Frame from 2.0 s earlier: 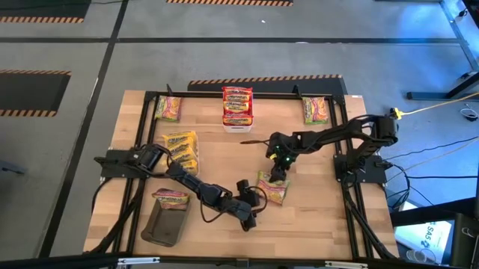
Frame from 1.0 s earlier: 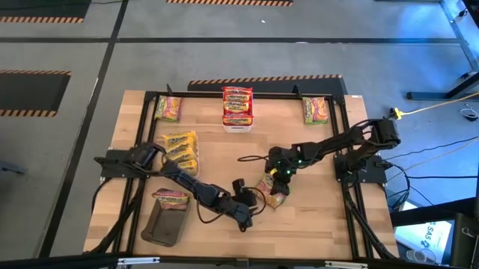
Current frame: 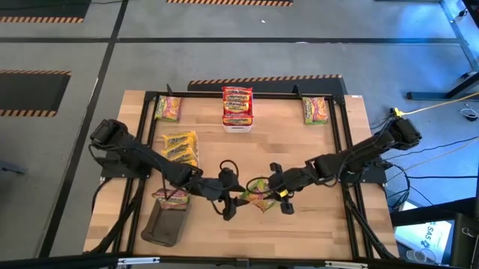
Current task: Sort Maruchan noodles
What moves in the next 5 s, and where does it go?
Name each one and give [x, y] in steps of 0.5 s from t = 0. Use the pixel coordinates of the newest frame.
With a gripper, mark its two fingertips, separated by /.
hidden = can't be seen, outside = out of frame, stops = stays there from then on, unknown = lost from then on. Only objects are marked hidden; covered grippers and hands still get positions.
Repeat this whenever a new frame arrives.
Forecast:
pink and green noodle packet: [259, 195] [258, 194] [257, 194] [255, 194] [255, 191] [256, 189] [256, 188] stops
robot's left gripper: [247, 192]/[249, 202] [250, 184]/[254, 197] [253, 189]/[255, 199] [250, 192]/[251, 199] [247, 189]/[249, 198] [250, 185]/[252, 194] [252, 187]/[254, 196] [238, 180]/[241, 195] [248, 168]/[250, 184] [256, 173]/[258, 188] [254, 179]/[257, 192]
robot's right gripper: [263, 198]/[262, 193] [262, 197]/[261, 193] [260, 197]/[259, 192] [269, 195]/[268, 186] [272, 199]/[271, 184] [267, 199]/[264, 183] [262, 196]/[260, 184] [260, 191]/[259, 187] stops

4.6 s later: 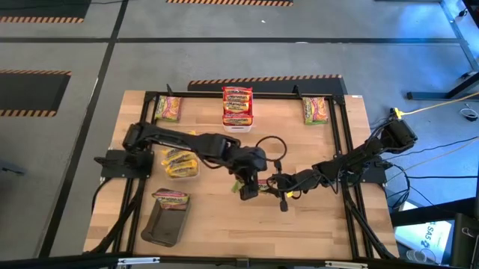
pink and green noodle packet: [253, 186] [253, 186] [253, 185] hidden hidden [169, 208] [175, 208] [183, 207] [189, 202] stops
pink and green noodle packet: [171, 199] [171, 199] [171, 199] [171, 199] [171, 199] [172, 199] [177, 198] [185, 195] [191, 190] [192, 186] [192, 185]
gray plastic bin: [166, 220] [166, 220] [166, 220] [166, 220] [166, 220] [167, 221] [173, 221] [181, 217] [188, 212] [191, 208] [192, 208]
robot's left gripper: [256, 175]/[258, 189] [253, 180]/[255, 192] [254, 182]/[255, 187] [236, 182]/[236, 187] [190, 200]/[191, 205] [169, 207]/[170, 212] [179, 208]/[180, 213] [183, 208]/[183, 212] [190, 199]/[191, 206] [195, 191]/[196, 200] [207, 187]/[209, 196]
robot's right gripper: [257, 189]/[257, 186] [257, 189]/[257, 186] [257, 189]/[257, 186] [273, 196]/[270, 185] [273, 191]/[271, 180] [271, 189]/[270, 178] stops

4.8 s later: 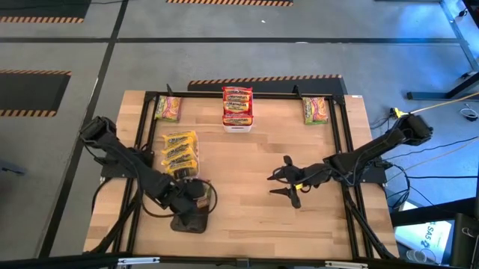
pink and green noodle packet: [315, 111] [315, 111] [315, 111] [315, 111] [314, 114] [307, 127] [292, 146] [276, 165] [268, 176] stops
robot's left gripper: [196, 191]/[198, 200] [233, 186]/[237, 195] [250, 191]/[252, 200] [250, 191]/[252, 200] [250, 192]/[252, 201] [250, 192]/[252, 201] [250, 193]/[252, 202] [250, 196]/[252, 205] [256, 197]/[259, 206] [256, 183]/[259, 190] [254, 170]/[258, 176]
robot's right gripper: [269, 191]/[268, 181] [279, 155]/[283, 146] [301, 117]/[307, 114] [311, 105]/[311, 105] [312, 109]/[312, 109] [301, 125]/[301, 125] [288, 148]/[288, 147] [270, 170]/[270, 170] [283, 162]/[283, 162] [286, 163]/[286, 163] [283, 178]/[283, 178]

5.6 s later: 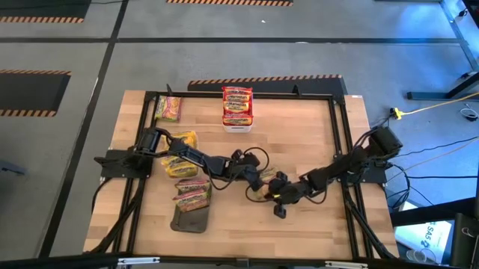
robot's left gripper: [257, 165]/[261, 171] [255, 181]/[258, 189] [254, 188]/[257, 196] [250, 189]/[253, 196] [251, 186]/[254, 193] [254, 186]/[257, 194] [257, 185]/[259, 193] [255, 190]/[257, 198] [257, 192]/[258, 203] [260, 183]/[264, 198] [265, 184]/[268, 198]
robot's right gripper: [266, 197]/[266, 197] [282, 174]/[282, 174] [281, 180]/[285, 173] [280, 181]/[286, 174] [273, 183]/[278, 177] [266, 185]/[269, 178] [263, 186]/[265, 179] [266, 186]/[266, 182] [269, 195]/[268, 190] [269, 196]/[268, 191] [268, 200]/[266, 194]

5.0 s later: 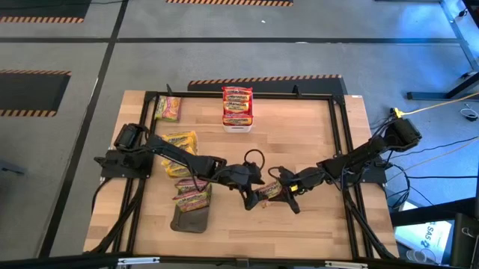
pink and green noodle packet: [268, 191] [266, 194] [266, 196] [266, 198] [245, 201] [217, 204] [190, 206] [191, 209] stops
robot's left gripper: [265, 184]/[268, 198] [264, 186]/[266, 200] [263, 193]/[264, 202] [262, 194]/[263, 201] [256, 198]/[255, 205] [208, 202]/[208, 210] [187, 205]/[187, 212] [192, 207]/[191, 215] [193, 207]/[193, 214] [193, 205]/[193, 216] [195, 189]/[197, 201]
robot's right gripper: [268, 200]/[266, 194] [264, 203]/[263, 197] [262, 201]/[261, 195] [267, 206]/[264, 195] [289, 197]/[287, 185] [286, 192]/[286, 180] [284, 189]/[285, 177] stops

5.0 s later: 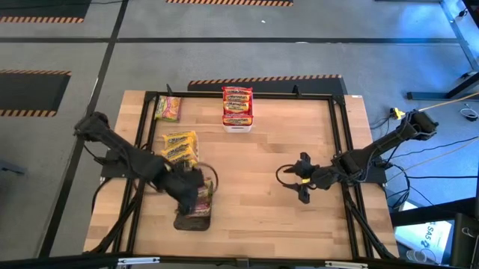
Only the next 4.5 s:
pink and green noodle packet: [168, 108] [168, 108] [168, 108] [170, 108] [178, 109] [187, 110] [197, 114] [199, 117] [208, 125] [213, 141]
robot's left gripper: [195, 189]/[197, 201] [208, 135]/[213, 146] [175, 100]/[181, 103] [171, 104]/[171, 105] [168, 107]/[168, 107] [188, 107]/[188, 107] [205, 120]/[205, 120] [198, 108]/[198, 108] [204, 125]/[204, 125] [210, 142]/[210, 142]
robot's right gripper: [283, 186]/[284, 175] [278, 153]/[282, 141] [282, 149]/[286, 138] [281, 150]/[286, 139] [280, 152]/[284, 142] stops

